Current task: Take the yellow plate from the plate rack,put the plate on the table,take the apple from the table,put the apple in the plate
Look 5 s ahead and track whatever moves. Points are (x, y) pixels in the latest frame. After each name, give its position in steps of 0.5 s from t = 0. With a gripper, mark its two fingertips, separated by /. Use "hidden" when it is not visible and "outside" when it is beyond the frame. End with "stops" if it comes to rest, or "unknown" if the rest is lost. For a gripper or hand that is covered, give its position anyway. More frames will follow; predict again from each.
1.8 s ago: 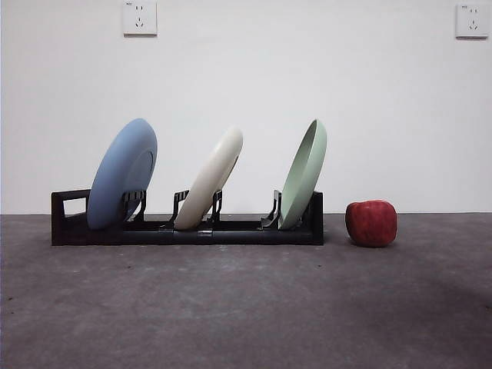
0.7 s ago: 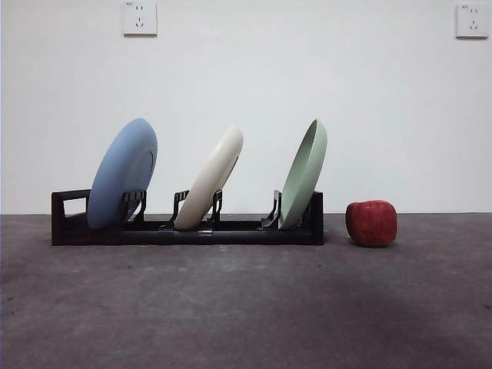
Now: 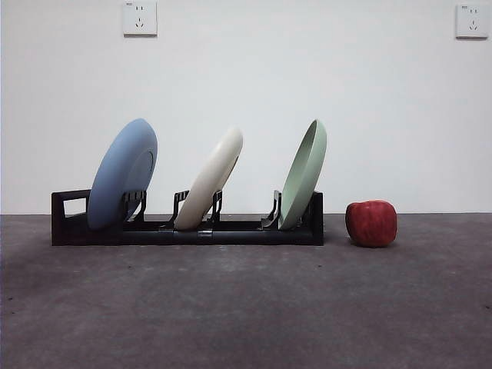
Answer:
pale yellow plate: (209, 178) (209, 178) (209, 178) (209, 178) (209, 178) (209, 178) (211, 176) (213, 158) (197, 72) (179, 43) (195, 165)
left gripper: outside outside outside outside (198, 112)/(234, 100) (209, 145)/(244, 144) (224, 153)/(238, 151) (229, 138)/(232, 134) outside (182, 8)/(189, 4) (208, 157)/(214, 151)

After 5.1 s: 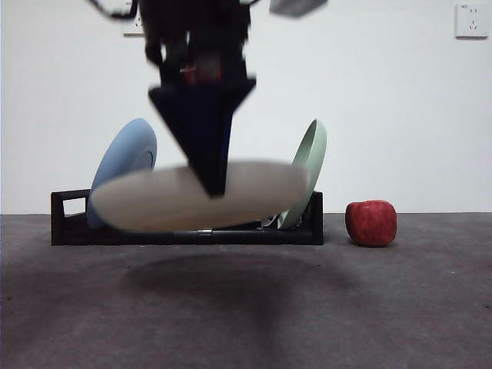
pale yellow plate: (200, 197) (190, 252) (191, 279) (194, 285) stops
red apple: (371, 224) (371, 224) (371, 224) (371, 224) (371, 224) (371, 224) (371, 224) (380, 201) (355, 113) (254, 170) (197, 225)
left gripper: (214, 197)/(221, 190) (211, 274)/(217, 260) (228, 289)/(237, 278) (261, 105)/(293, 105) outside outside outside outside outside outside outside
right gripper: outside outside outside outside (394, 68)/(453, 98) (359, 153)/(413, 171) (344, 209)/(398, 219) (353, 204)/(405, 206) (324, 118)/(382, 121) (218, 177)/(286, 176) (157, 237)/(233, 228)

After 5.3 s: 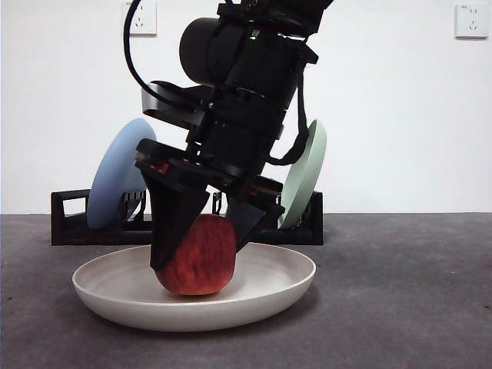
right gripper: (155, 269)/(232, 253) (151, 251)/(235, 249) (235, 64)/(310, 114) outside outside outside outside outside outside outside outside

